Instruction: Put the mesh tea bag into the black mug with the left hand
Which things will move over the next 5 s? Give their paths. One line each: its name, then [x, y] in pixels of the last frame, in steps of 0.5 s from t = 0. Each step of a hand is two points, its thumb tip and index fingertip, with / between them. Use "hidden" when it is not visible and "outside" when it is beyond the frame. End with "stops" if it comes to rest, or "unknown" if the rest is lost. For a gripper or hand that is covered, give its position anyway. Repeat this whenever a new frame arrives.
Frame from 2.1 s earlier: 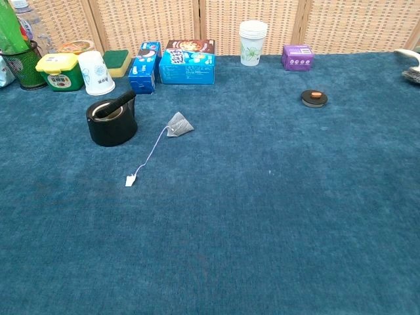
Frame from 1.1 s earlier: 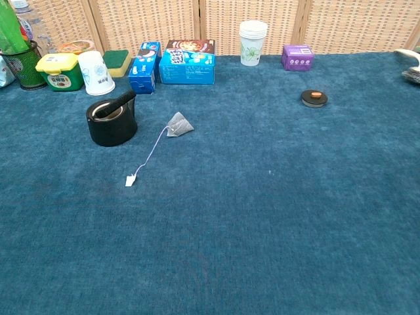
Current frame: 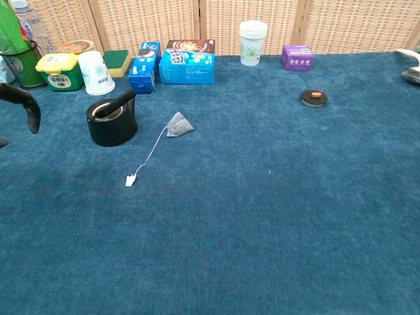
mesh tea bag: [180, 125] [180, 125] [180, 125] [180, 125] [180, 125] [180, 125] [180, 125] [179, 126] [177, 126] [171, 131] [147, 133]
left robot hand: [7, 142]/[35, 132] [45, 157]/[70, 144] [87, 169]/[107, 157] [109, 176]/[124, 167] [121, 182]/[134, 175] [127, 183]/[136, 177] [127, 183]/[132, 178] [126, 181]/[127, 177] [125, 177]/[121, 174] [124, 125]/[120, 121] [115, 64]/[109, 59]

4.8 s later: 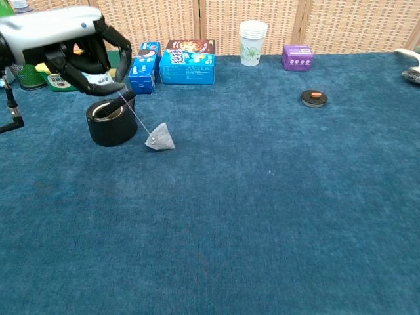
mesh tea bag: [160, 138] [128, 124] [108, 100] [105, 87] [96, 96] [78, 115] [76, 113] [84, 103] [107, 105] stops
left robot hand: [123, 86]/[118, 81] [102, 32]/[95, 26] outside outside [60, 1]/[54, 0] [57, 22]/[50, 17] [64, 22]/[57, 16] [74, 11]/[67, 6] [81, 19]/[74, 13] [60, 36]/[53, 30] [37, 56]/[34, 49]

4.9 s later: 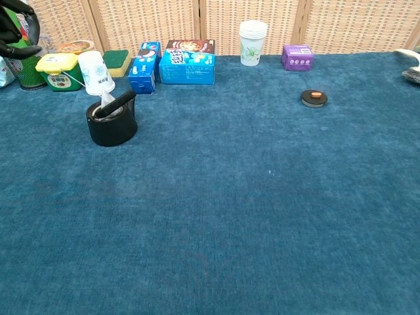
mesh tea bag: [108, 106] [105, 107] [103, 108] [103, 108] [103, 108] [103, 108] [106, 110] [109, 111] [110, 112] stops
left robot hand: [41, 49]/[34, 44] [23, 84]/[31, 67] [17, 101]/[36, 65] [17, 94]/[49, 83] [30, 87]/[73, 85] [50, 97]/[90, 96] [62, 107]/[98, 105] [73, 115]/[105, 112] [72, 104]/[107, 101] [75, 105]/[110, 103] [79, 117]/[112, 114]

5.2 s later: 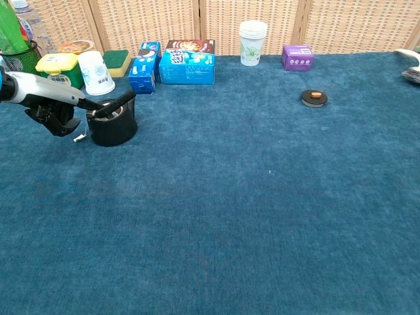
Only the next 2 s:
left robot hand: [79, 119]/[112, 117] [75, 110]/[110, 107] [25, 74]/[64, 57] outside outside

